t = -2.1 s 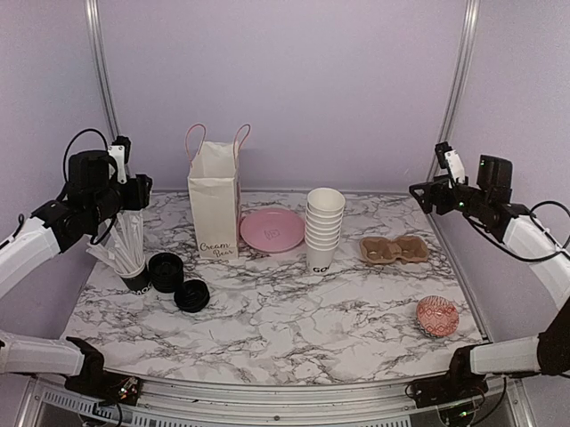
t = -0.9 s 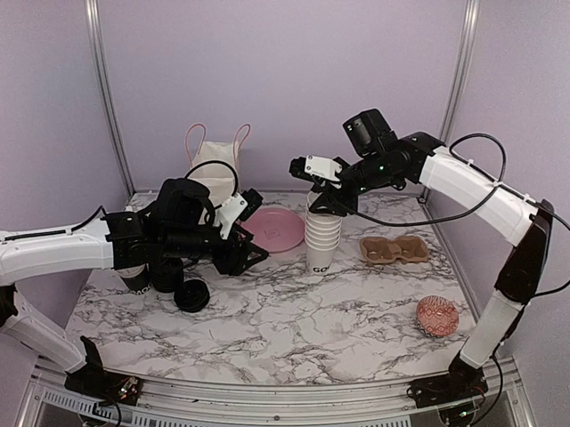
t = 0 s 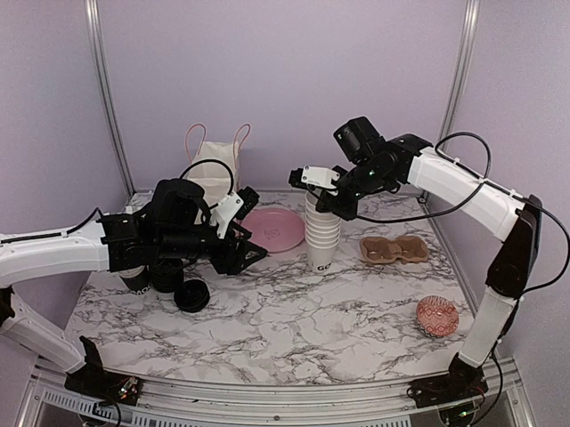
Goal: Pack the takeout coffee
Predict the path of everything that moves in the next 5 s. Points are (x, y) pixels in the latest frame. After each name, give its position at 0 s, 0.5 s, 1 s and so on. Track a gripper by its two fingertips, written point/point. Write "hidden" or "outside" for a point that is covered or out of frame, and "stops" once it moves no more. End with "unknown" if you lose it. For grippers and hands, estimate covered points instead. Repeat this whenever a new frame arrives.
white paper cup: (324, 209) (330, 198) (336, 184) (323, 218) (299, 303) (298, 309) stops
white paper cup: (323, 216) (330, 211) (336, 207) stops
stack of white paper cups: (322, 230) (328, 227) (334, 223) stops
robot's left gripper: (250, 237)/(265, 254) (250, 237)/(266, 254) (250, 237)/(266, 254) (230, 215)/(248, 230) (208, 202)/(229, 214) (205, 204)/(226, 215) (205, 267)/(222, 276) (201, 289)/(216, 297) (201, 294)/(212, 300) (201, 295)/(208, 299) (201, 296)/(206, 299)
robot's right gripper: (319, 210)/(319, 209) (329, 199)/(330, 198) (334, 179)/(334, 178) (319, 247)/(319, 246) (302, 307)/(302, 307) (304, 320)/(300, 309) (345, 266)/(345, 254) (349, 264)/(349, 252) stops

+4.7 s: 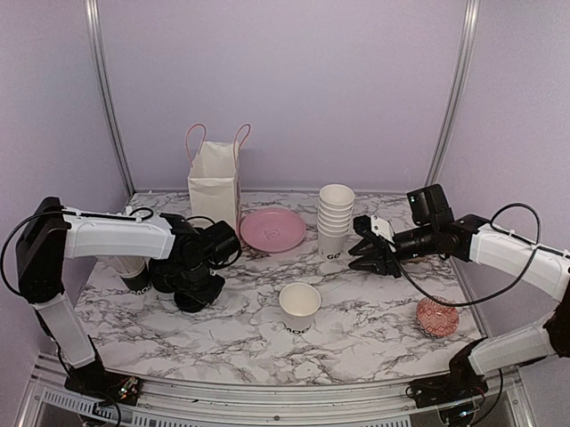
black plastic lid: (191, 294) (193, 287) (226, 243) (263, 207) (280, 193) (287, 183) (289, 185) (291, 188) (292, 191) (303, 215) (311, 243)
black plastic lid: (166, 267) (174, 270) (184, 281) (189, 287) stops
robot's left gripper: (201, 295)/(207, 298) (201, 295)/(204, 296) (241, 244)/(244, 245) (275, 204)/(277, 205) (285, 185)/(286, 184) (289, 182)/(290, 181) (292, 187)/(293, 186) (293, 187)/(294, 187) (293, 186)/(294, 186) (278, 200)/(287, 202) (242, 253)/(256, 259)
robot's right gripper: (350, 265)/(350, 253) (351, 264)/(351, 252) (347, 233)/(347, 221) (331, 195)/(329, 182) (315, 190)/(309, 184) (300, 188)/(291, 186) (302, 182)/(291, 182) (300, 182)/(291, 182) (297, 187)/(290, 186) (307, 193)/(305, 188) (317, 253)/(312, 233)

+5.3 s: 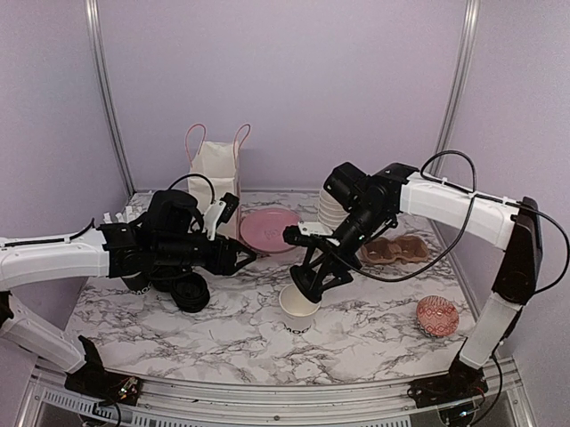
black plastic lid: (305, 284) (308, 290) (305, 286) (305, 283) (304, 290) (299, 296) (294, 299) stops
robot's left gripper: (240, 251)/(255, 257) (239, 252)/(254, 259) (239, 252)/(254, 259) (239, 252)/(254, 259) (238, 253)/(253, 260) (238, 255)/(252, 262) (234, 258)/(249, 264) (246, 281)/(257, 277) (258, 297)/(269, 293) (265, 300)/(275, 296) (268, 301)/(276, 298)
robot's right gripper: (313, 291)/(305, 270) (314, 298)/(307, 277) (311, 294)/(304, 273) (311, 291)/(304, 269) (309, 298)/(304, 276) (305, 302)/(300, 280) (301, 304)/(296, 276) (335, 286)/(338, 274) (321, 292)/(323, 287) (317, 294)/(317, 291) (311, 300)/(311, 298)

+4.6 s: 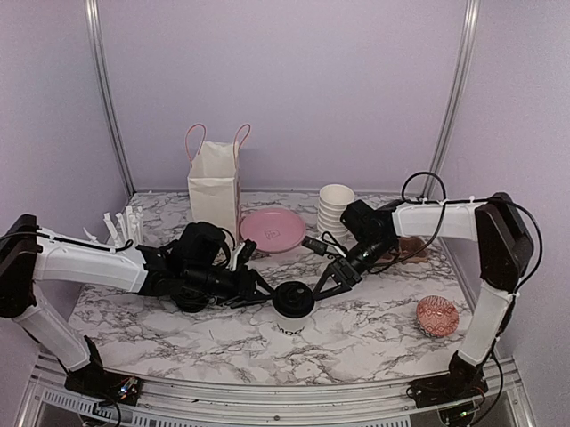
robot's left gripper: (266, 300)/(275, 296) (269, 302)/(277, 299) (271, 299)/(278, 296) (261, 285)/(274, 283) (269, 301)/(285, 304) (266, 300)/(281, 304) (261, 287)/(277, 288) (261, 302)/(274, 297) (266, 307)/(278, 302) (270, 308)/(282, 303) (271, 304)/(282, 303)
robot's right gripper: (315, 298)/(315, 296) (311, 300)/(312, 299) (313, 296)/(314, 297) (320, 294)/(321, 289) (316, 288)/(318, 284) (318, 295)/(317, 291) (324, 305)/(322, 301) (321, 281)/(321, 279) (315, 284)/(317, 283) (313, 287)/(314, 285) (314, 288)/(317, 288)

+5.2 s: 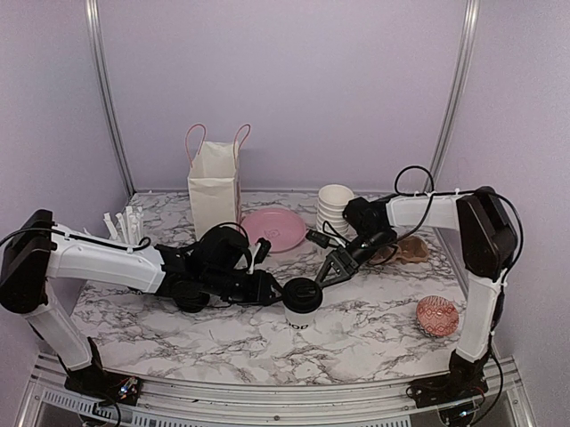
white paper cup: (301, 305) (298, 306) (292, 307) (292, 307) (292, 307) (291, 305) (290, 301) stops
black plastic lid: (302, 294) (299, 295) (292, 296) (292, 296) (293, 296) (292, 295) (290, 291) stops
robot's left gripper: (272, 304)/(283, 303) (268, 287)/(281, 288) (252, 275)/(269, 277) (255, 309)/(269, 307) (264, 313)/(277, 311) (266, 307)/(279, 303) (271, 308)/(281, 305) (258, 298)/(274, 296) (230, 185)/(254, 189) (211, 208)/(232, 209) (214, 204)/(234, 206)
robot's right gripper: (316, 288)/(319, 289) (317, 289)/(318, 288) (318, 295)/(319, 293) (315, 289)/(316, 286) (313, 290)/(314, 288) (312, 291)/(313, 289) (312, 292)/(314, 290) (315, 282)/(317, 273) (306, 291)/(297, 256) (292, 302)/(282, 270) (291, 302)/(283, 271)

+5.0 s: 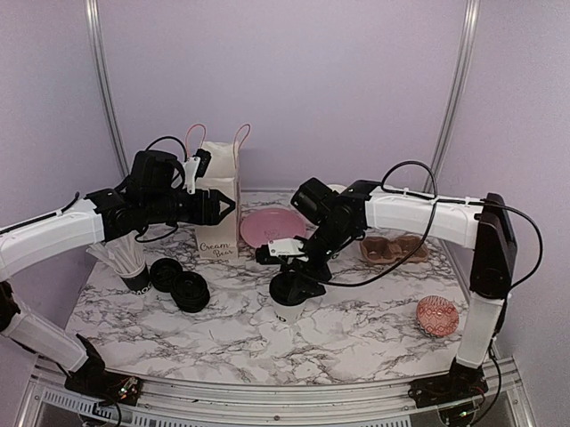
white paper cup: (289, 299) (295, 293) (341, 282) (416, 270) (432, 269) stops
white paper cup: (334, 208) (334, 208) (334, 208) (334, 208) (334, 208) (334, 208) (334, 208) (335, 207) (337, 205) (338, 190) (341, 172)
black plastic lid: (290, 289) (296, 282) (343, 271) (420, 257) (436, 258) stops
robot's right gripper: (290, 302)/(283, 272) (291, 297)/(287, 273) (352, 270)/(355, 250) (426, 256)/(438, 245) (426, 261)/(444, 248) (404, 219)/(419, 205) (333, 181)/(341, 168) (323, 204)/(328, 196) (327, 201)/(328, 201) (327, 185)/(327, 185) (340, 156)/(340, 155)

